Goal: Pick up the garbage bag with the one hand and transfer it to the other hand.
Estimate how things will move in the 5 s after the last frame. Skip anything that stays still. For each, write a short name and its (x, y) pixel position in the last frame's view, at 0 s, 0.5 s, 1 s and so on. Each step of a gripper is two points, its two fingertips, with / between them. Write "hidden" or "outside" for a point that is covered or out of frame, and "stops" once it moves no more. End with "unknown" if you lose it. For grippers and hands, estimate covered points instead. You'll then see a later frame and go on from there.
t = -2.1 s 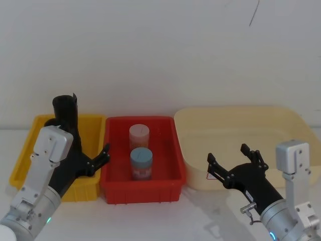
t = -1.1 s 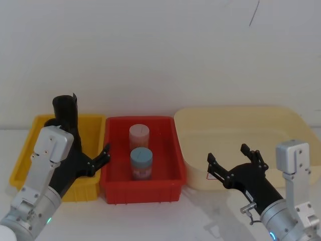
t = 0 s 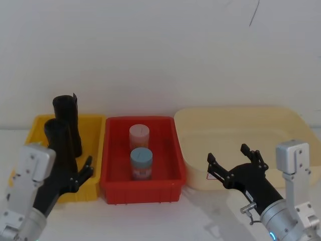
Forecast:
black garbage bag roll: (61, 151) (61, 151) (61, 151) (62, 150) (63, 150) (64, 150) (70, 142) (80, 129) (109, 110) (145, 101) (182, 103)
robot's left gripper: (56, 146)/(92, 160) (42, 150)/(79, 162) (39, 146)/(76, 155) (41, 141)/(76, 149) (46, 136)/(80, 145) (55, 132)/(80, 139) (63, 130)/(80, 135) (78, 111)/(94, 118) (110, 91)/(124, 100) (147, 82)/(161, 92) (188, 83)/(201, 94)

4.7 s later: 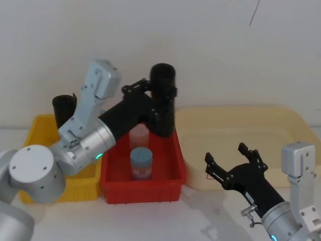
black garbage bag roll: (161, 100) (196, 104) (205, 107) (206, 107) (206, 107) (206, 107) (206, 107) (206, 107) (206, 107) (206, 108) (208, 106)
robot's left gripper: (164, 81)/(177, 92) (199, 85)/(211, 96) (207, 88)/(219, 99) (207, 87)/(220, 98) (207, 87)/(220, 98) (207, 87)/(220, 97) (207, 87)/(220, 98) (207, 87)/(220, 98) (207, 87)/(220, 98) (207, 87)/(220, 98) (204, 84)/(224, 101)
robot's right gripper: (207, 157)/(239, 147) (208, 156)/(240, 146) (209, 155)/(241, 146) (210, 151)/(242, 142) (205, 147)/(238, 134) (193, 148)/(226, 131) (189, 140)/(222, 123) (192, 127)/(225, 113) (192, 128)/(217, 115) (194, 128)/(210, 119) (195, 126)/(211, 117)

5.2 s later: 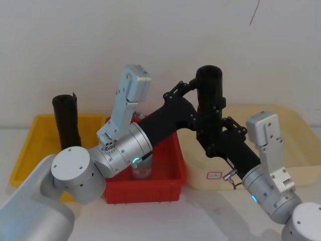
black garbage bag roll: (209, 104) (228, 100) (251, 98) (254, 136) (275, 144) (283, 148) stops
robot's left gripper: (201, 82)/(226, 103) (200, 82)/(227, 104) (200, 82)/(227, 104) (200, 82)/(227, 104) (190, 82)/(218, 104) (163, 85)/(194, 106) (131, 92)/(164, 111) (92, 101)/(127, 118) (75, 105)/(112, 121) (70, 106)/(107, 122) (68, 106)/(106, 122)
robot's right gripper: (198, 124)/(214, 116) (214, 119)/(231, 112) (238, 115)/(255, 112) (249, 115)/(276, 112) (242, 117)/(274, 113) (223, 124)/(254, 115) (199, 135)/(228, 122) (177, 148)/(206, 132) (160, 160)/(188, 141) (147, 165)/(174, 144) (136, 167)/(163, 145)

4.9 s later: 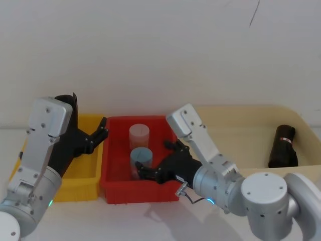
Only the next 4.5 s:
jar with blue lid: (141, 164) (141, 164) (141, 164) (142, 163) (144, 161) (147, 140) (171, 108) (204, 105) (206, 118) (200, 136)
robot's right gripper: (138, 167)/(165, 145) (131, 165)/(157, 144) (130, 165)/(155, 145) (130, 165)/(153, 148) (133, 160)/(150, 149) (136, 138)/(154, 128) (160, 104)/(180, 96) (194, 98)/(214, 92) (208, 110)/(236, 102) (207, 115)/(237, 108)

